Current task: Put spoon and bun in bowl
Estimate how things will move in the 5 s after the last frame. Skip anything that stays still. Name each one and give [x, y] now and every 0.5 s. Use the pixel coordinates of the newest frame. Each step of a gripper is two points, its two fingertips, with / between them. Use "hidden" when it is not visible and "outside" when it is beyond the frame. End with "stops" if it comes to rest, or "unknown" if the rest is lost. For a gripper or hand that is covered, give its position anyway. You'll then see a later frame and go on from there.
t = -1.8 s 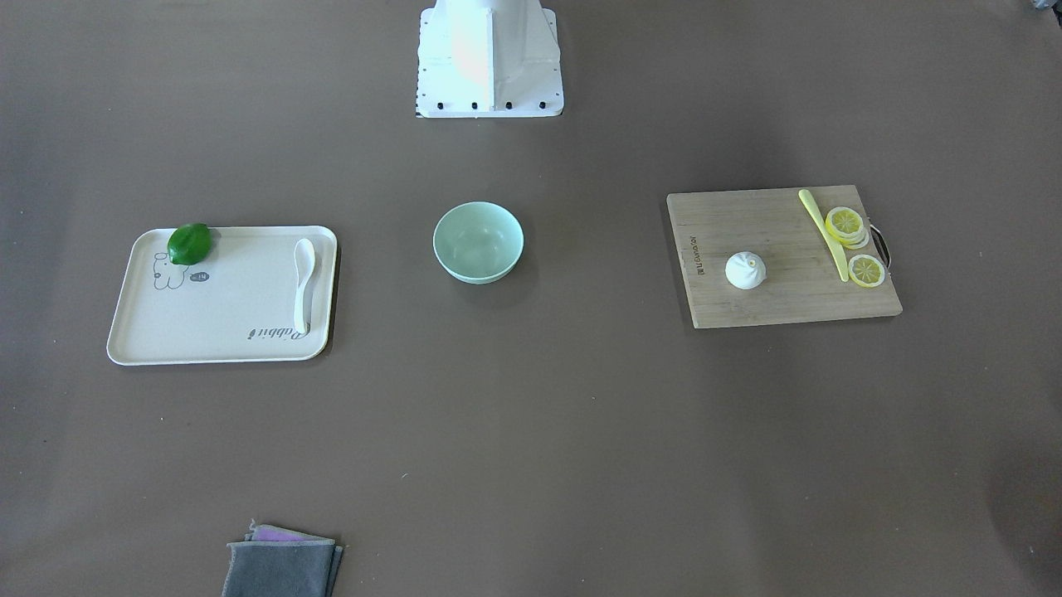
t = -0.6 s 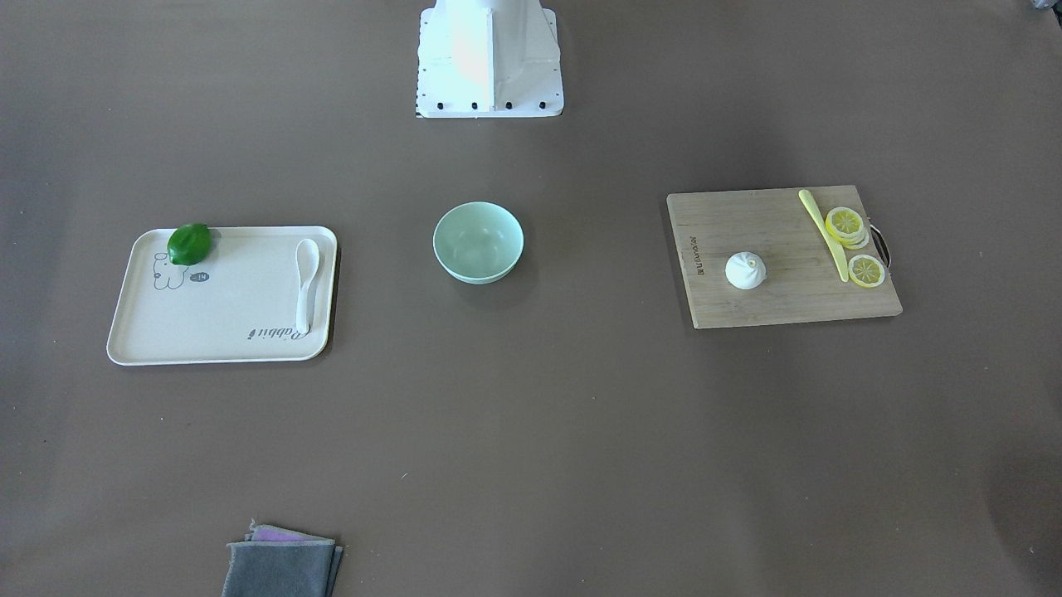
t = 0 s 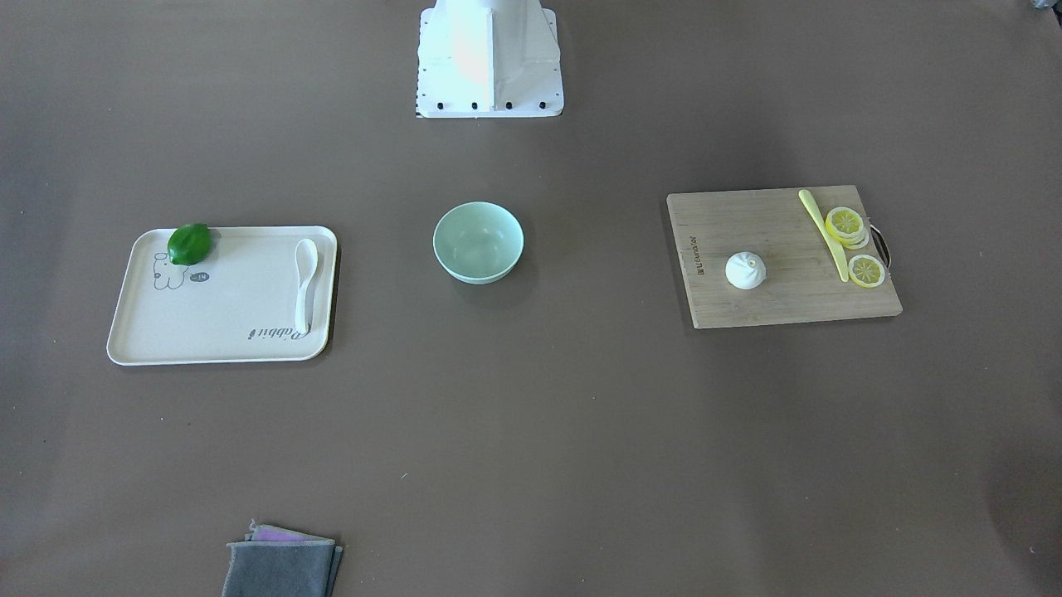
robot's left gripper: outside outside outside outside outside outside/[1034, 254] outside/[1014, 263] stops
robot's right gripper: outside outside outside outside outside [48, 289]/outside [175, 284]/[101, 301] [269, 291]/[204, 301] [316, 302]/[259, 307] [316, 303]/[279, 305] [321, 301]/[283, 303]

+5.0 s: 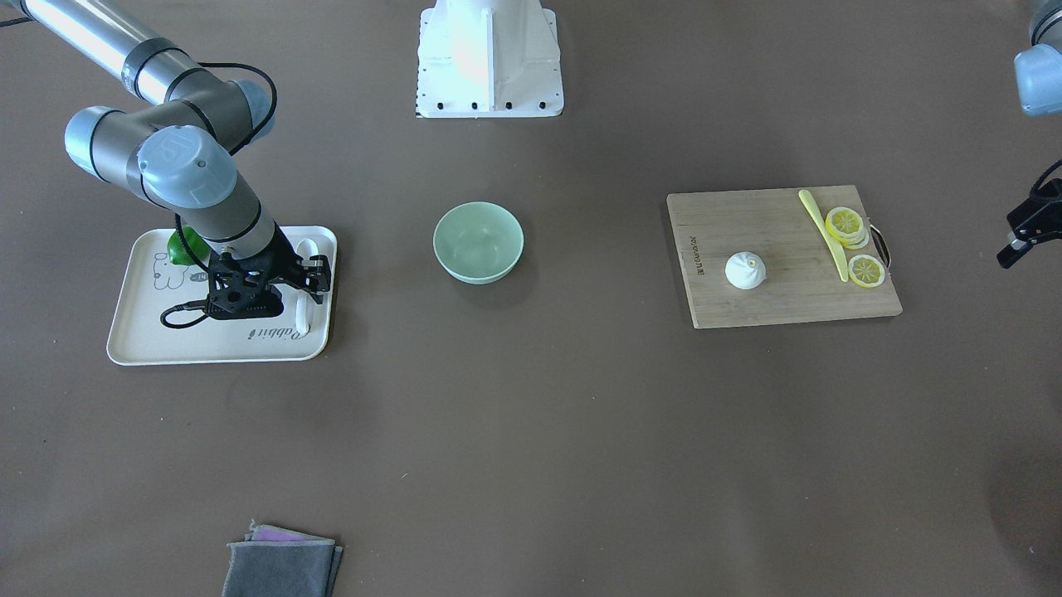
white ceramic spoon: [305, 282] [302, 279] [299, 275] [326, 267] [381, 255] [437, 242] [462, 246] [477, 255] [488, 264] stops
robot's left gripper: outside/[1012, 261] outside/[1011, 260] outside/[1008, 259] [977, 289]/[908, 264] [836, 283]/[775, 256] [775, 279]/[719, 256] [784, 284]/[730, 262] [783, 280]/[735, 261] [754, 267]/[736, 259] [764, 256]/[749, 249] [760, 256]/[749, 251]
robot's right gripper: [321, 300]/[283, 303] [310, 303]/[295, 304] [297, 303]/[287, 303] [328, 286]/[317, 287] [399, 266]/[387, 268] [458, 256]/[447, 257] [483, 264]/[472, 265] [494, 279]/[483, 280] [499, 282]/[488, 283] [496, 292]/[485, 293] [490, 296]/[480, 297]

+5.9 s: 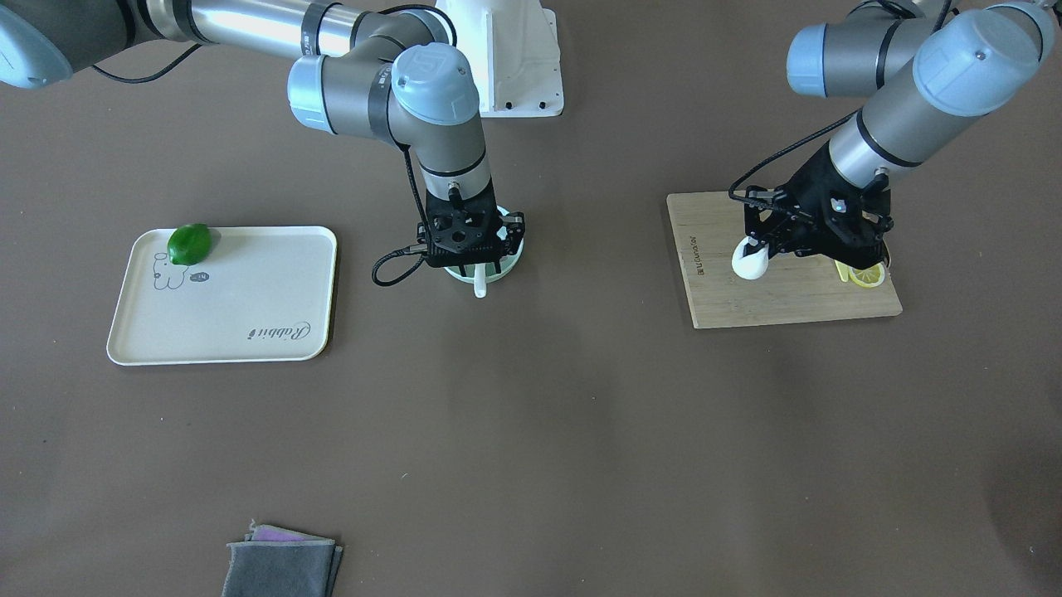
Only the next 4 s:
white round bun: [752, 259] [698, 251] [594, 240] [484, 229] [473, 231] [473, 231] [486, 229] stops
robot's left gripper: [760, 257]/[750, 253] [678, 243]/[668, 239] [545, 211]/[535, 208] [490, 228]/[481, 225] [491, 241]/[459, 228] [530, 244]/[474, 221] [595, 257]/[536, 233] [850, 288]/[780, 268] outside/[1048, 242]
robot's right gripper: [500, 270]/[466, 273] [489, 256]/[424, 260] [371, 304]/[302, 310] [307, 320]/[236, 327] [286, 324]/[214, 331] [281, 328]/[208, 336] [228, 334]/[152, 342] [64, 344]/outside outside

